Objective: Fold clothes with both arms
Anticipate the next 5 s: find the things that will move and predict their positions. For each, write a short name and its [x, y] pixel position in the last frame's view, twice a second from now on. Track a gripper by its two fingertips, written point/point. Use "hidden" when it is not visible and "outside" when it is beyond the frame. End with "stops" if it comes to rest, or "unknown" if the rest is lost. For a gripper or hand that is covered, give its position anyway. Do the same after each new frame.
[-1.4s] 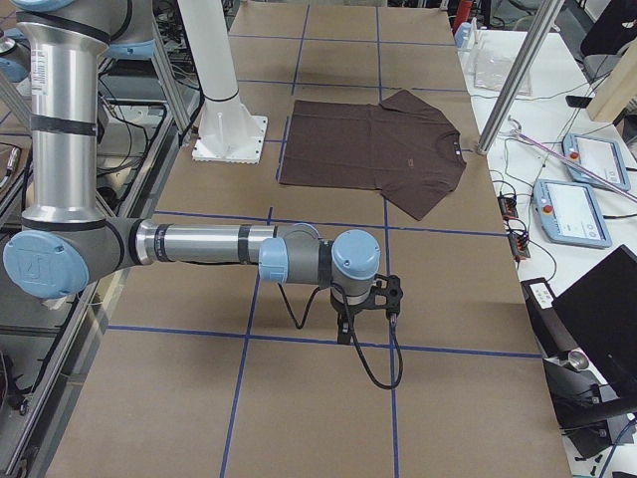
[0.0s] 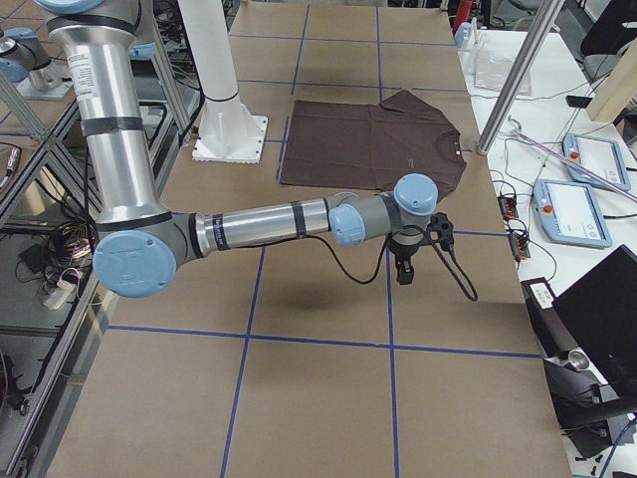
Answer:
robot's left gripper: outside outside/[390, 4] outside/[391, 5] outside/[394, 5] outside/[394, 4] outside/[394, 4] outside/[394, 4] outside/[394, 4] outside/[394, 4] outside/[395, 3] outside/[399, 7]
robot's right gripper: [401, 235]/[408, 265] [419, 203]/[426, 227] [419, 198]/[422, 219] [418, 201]/[419, 221] [418, 206]/[419, 223] [418, 213]/[419, 218] [421, 201]/[421, 202] [425, 167]/[426, 167] [418, 151]/[418, 151] [415, 150]/[416, 152] [414, 140]/[416, 154]

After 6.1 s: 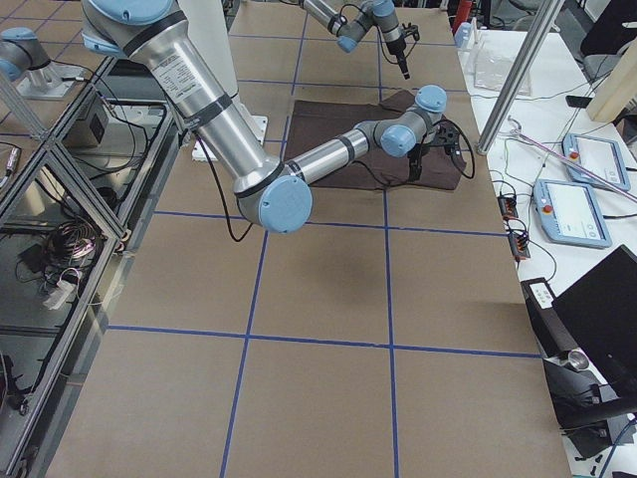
robot's left gripper: [404, 73]/[406, 83] [401, 85]/[403, 94] [402, 86]/[404, 96] [403, 88]/[405, 97] [404, 90]/[406, 96] [405, 94]/[406, 94] [412, 95]/[412, 95] [417, 112]/[418, 113] [413, 119]/[415, 123] [396, 104]/[399, 112] [366, 72]/[367, 79]
robot's right gripper: [410, 159]/[411, 180] [411, 158]/[412, 179] [411, 157]/[412, 178] [411, 157]/[412, 178] [411, 156]/[412, 178] [410, 157]/[411, 179] [410, 158]/[411, 180] [410, 158]/[411, 180] [410, 159]/[411, 180] [390, 160]/[390, 181] [331, 163]/[326, 184]

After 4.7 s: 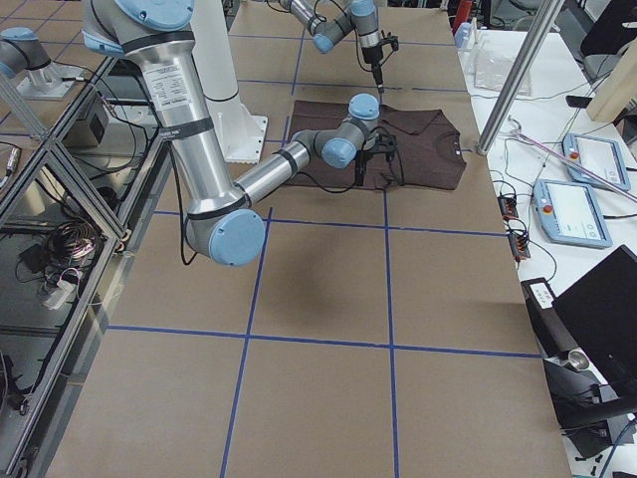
robot's left gripper: [381, 88]/[382, 96] [357, 65]/[358, 72] [353, 62]/[353, 69] [353, 62]/[353, 69] [353, 62]/[353, 69] [353, 62]/[353, 70] [353, 63]/[353, 70] [336, 64]/[338, 72] [304, 80]/[308, 89] [297, 95]/[300, 104] [297, 98]/[300, 106]
robot's right gripper: [364, 164]/[362, 185] [305, 162]/[298, 181] [285, 167]/[278, 185] [284, 172]/[277, 190] [286, 173]/[279, 190] [285, 179]/[282, 187] [284, 181]/[284, 182] [285, 176]/[284, 176] [288, 172]/[288, 172] stops

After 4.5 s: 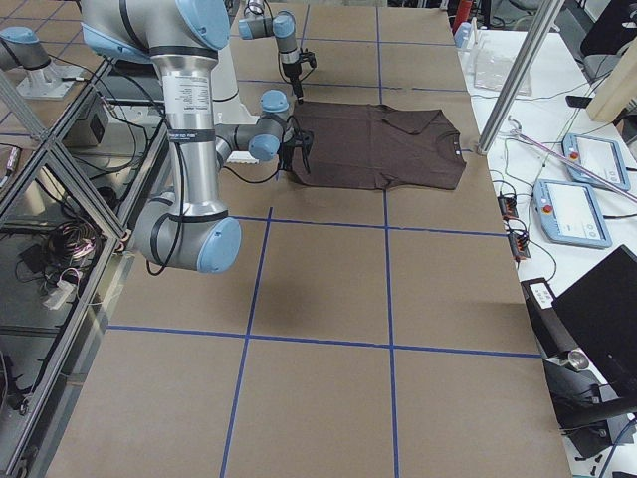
dark brown T-shirt: [373, 146] [373, 146] [373, 146] [373, 146] [372, 145] [363, 143] [351, 141] [353, 140] [364, 140] [375, 140] [379, 140]
robot's left gripper: [297, 94]/[300, 103] [297, 98]/[300, 106] [297, 98]/[300, 106] [299, 103]/[299, 103] [297, 98]/[297, 98] [281, 87]/[281, 87] [268, 76]/[268, 77] [287, 70]/[287, 71] [328, 65]/[328, 65] [359, 78]/[359, 78] [383, 80]/[383, 80]
robot's right gripper: [289, 170]/[289, 171] [290, 169]/[289, 170] [290, 169]/[290, 170] [290, 169]/[290, 170] [289, 167]/[289, 167] [273, 157]/[273, 157] [261, 150]/[261, 150] [297, 148]/[297, 148] [348, 143]/[348, 143] [382, 150]/[382, 150] [409, 158]/[409, 159]

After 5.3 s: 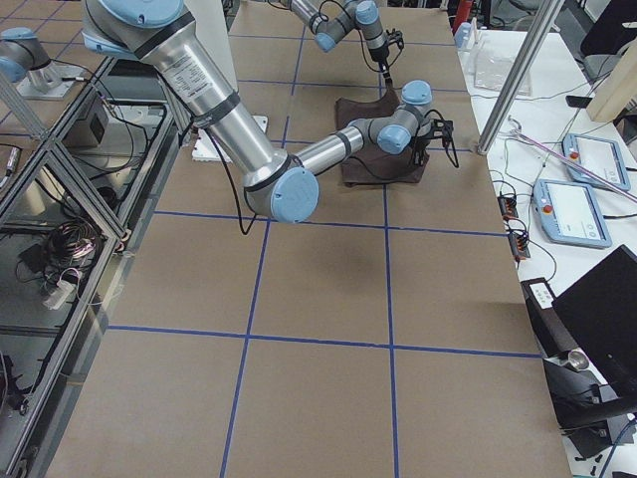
dark brown T-shirt: [381, 140] [381, 141] [381, 142] [381, 142] [381, 142] [381, 142] [377, 144] [350, 157] [323, 170] [313, 174] [313, 174]
robot's left gripper: [388, 82]/[388, 82] [395, 86]/[395, 86] [397, 87]/[398, 88] [396, 76]/[399, 88] [389, 71]/[392, 82] [388, 68]/[390, 79] [388, 68]/[390, 78] [387, 68]/[390, 79] [384, 67]/[387, 76] [366, 70]/[370, 79] [316, 103]/[323, 112]
robot's right gripper: [419, 164]/[419, 165] [426, 159]/[426, 159] [424, 158]/[424, 161] [398, 159]/[396, 176] [354, 170]/[351, 190] [346, 175]/[344, 189] [343, 182]/[343, 182] [325, 183]/[325, 184] [258, 183]/[258, 183] [247, 167]/[244, 176] [293, 141]/[284, 162]

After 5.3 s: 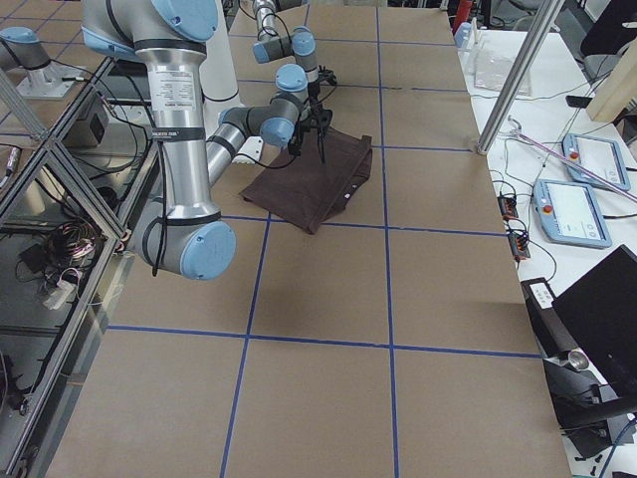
dark brown T-shirt: [313, 174] [313, 175] [313, 175] [317, 173] [335, 165] [352, 156] [367, 148] stops
robot's left gripper: [311, 114]/[318, 124] [312, 118]/[320, 127] [316, 123]/[318, 125] [327, 118]/[328, 118] [357, 110]/[357, 110] [397, 113]/[398, 113] [415, 119]/[415, 119] [418, 111]/[424, 117] [400, 92]/[406, 102] [375, 76]/[378, 86] [370, 75]/[373, 84]
robot's right gripper: [306, 133]/[298, 155] [311, 131]/[302, 153] [312, 131]/[303, 153] [312, 130]/[304, 152] [313, 130]/[305, 152] [315, 130]/[306, 152] [316, 134]/[308, 155] [322, 137]/[314, 158] [328, 144]/[324, 163] [321, 153]/[320, 169] [308, 160]/[308, 174]

